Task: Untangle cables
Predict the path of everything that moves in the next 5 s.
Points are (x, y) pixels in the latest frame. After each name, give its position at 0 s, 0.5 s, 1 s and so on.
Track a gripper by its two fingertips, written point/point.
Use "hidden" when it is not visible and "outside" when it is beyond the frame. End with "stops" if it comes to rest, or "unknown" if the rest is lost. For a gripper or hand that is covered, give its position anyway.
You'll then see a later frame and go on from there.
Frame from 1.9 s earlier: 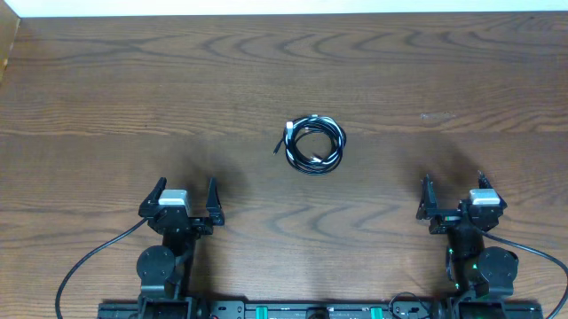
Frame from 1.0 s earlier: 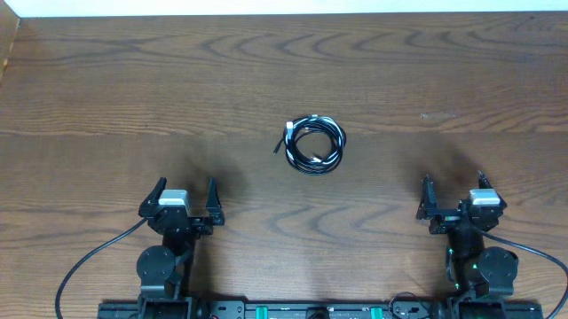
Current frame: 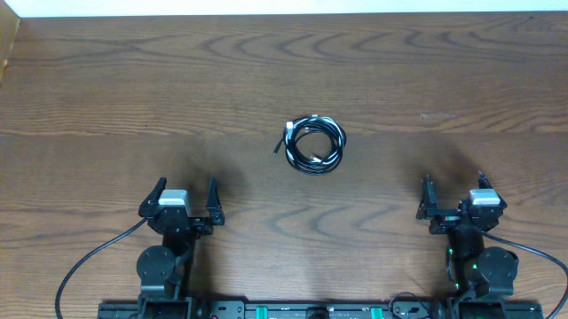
left gripper: (163, 177)/(213, 177) (191, 171)/(236, 188) (203, 156)/(249, 187) (212, 135)/(256, 156) (228, 134)/(264, 149) (226, 141)/(276, 146) (223, 133)/(284, 129) (222, 135)/(284, 133) (218, 150)/(284, 151) (215, 161)/(282, 165) (212, 160)/(279, 164)
right gripper: (428, 175)/(480, 171) (428, 175)/(480, 171) (428, 175)/(480, 171) (428, 175)/(480, 171) (428, 175)/(480, 171) (428, 175)/(480, 171) (412, 181)/(458, 172) (403, 184)/(445, 171) (404, 182)/(447, 169) (398, 176)/(438, 165) (363, 159)/(382, 150)

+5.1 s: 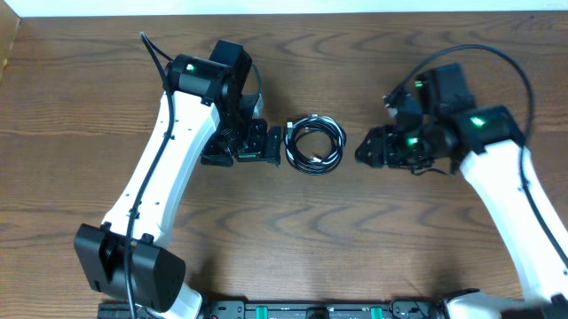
right gripper: (356, 156)/(371, 147) (337, 149)/(352, 143) (319, 143)/(334, 139) (325, 132)/(341, 131) (325, 133)/(340, 133) (323, 140)/(338, 140) (322, 144)/(336, 143) (321, 147)/(335, 146) (319, 149)/(333, 148) (318, 147)/(332, 146) (318, 148)/(329, 147)

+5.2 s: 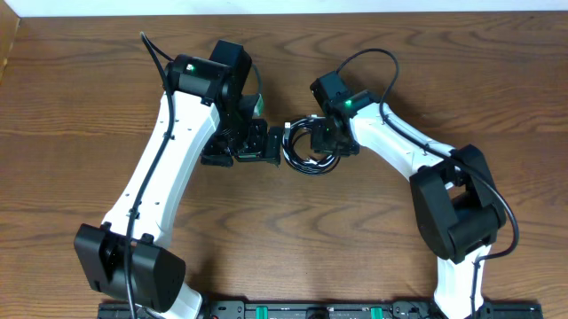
black cable: (311, 146) (317, 145) (338, 133) (329, 115) (349, 114) (357, 115) (361, 117) (368, 121) (383, 132) (398, 143) (404, 147)
white cable: (311, 143) (317, 142) (336, 138) (322, 144) (329, 131) stops
right gripper: (318, 149)/(328, 148) (324, 140)/(329, 140) (331, 77)/(335, 77) (329, 14)/(332, 16) (384, 2)/(388, 3) (396, 2)/(400, 3) (397, 5)/(401, 7) (401, 12)/(409, 17) (418, 37)/(446, 47) (436, 63)/(482, 78) (413, 101)/(468, 114)

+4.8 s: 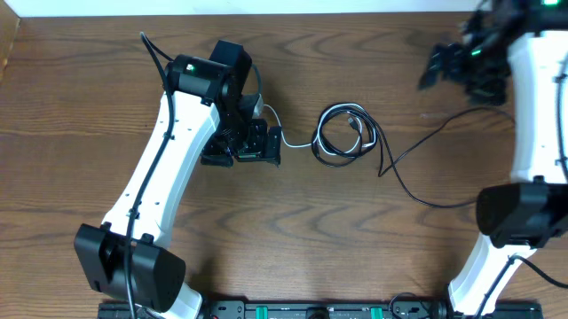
black cable: (404, 147) (404, 147) (399, 144) (405, 133) (416, 131) (437, 145) (437, 140) (437, 135) (438, 135) (436, 134) (424, 131)
right gripper: (421, 87)/(477, 101) (401, 123)/(453, 133) (419, 120)/(424, 121) outside outside (482, 48)/(524, 67) (430, 86)/(460, 96) (377, 124)/(397, 124) (385, 129)/(397, 129) (394, 123)/(399, 123) (407, 72)/(412, 72)

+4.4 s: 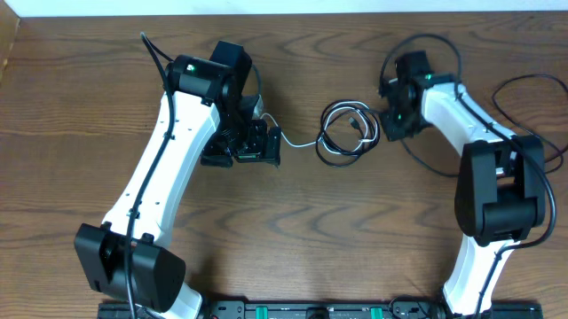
black cable: (438, 135) (426, 131) (414, 128) (408, 125) (413, 122) (421, 118) (438, 106) (421, 116) (405, 135) (399, 144) (399, 144)
white cable: (331, 128) (328, 121) (325, 114) (329, 107) (344, 99) (363, 83) (397, 35) (364, 73) (328, 104) (312, 114) (312, 114)
right gripper: (391, 134)/(397, 133) (405, 82)/(410, 82) (418, 31)/(423, 31) (422, 0)/(427, 1) (412, 0)/(417, 2) (405, 0)/(409, 4) outside (409, 3)/(414, 6) (394, 16)/(405, 31) (391, 66)/(422, 81) (391, 124)/(443, 131)

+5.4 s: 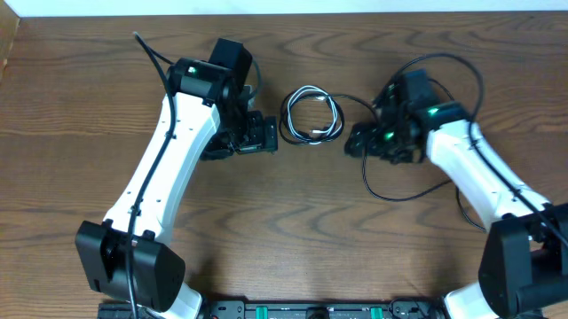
black cable: (399, 144) (399, 144) (399, 144) (401, 137) (403, 129) (402, 127) (403, 128) (407, 131) (407, 129) (418, 136) (422, 140)
white cable: (312, 114) (312, 114) (312, 114) (327, 113) (341, 111) (357, 121) stops
right gripper: (348, 151)/(396, 159) (353, 117)/(387, 121) (360, 118)/(380, 115) (381, 74)/(395, 74) (401, 31)/(409, 33) (395, 2)/(399, 5) (404, 4)/(408, 8) (427, 32)/(432, 35) (426, 40)/(430, 43) (482, 65)/(487, 68) (496, 93)/(500, 97)

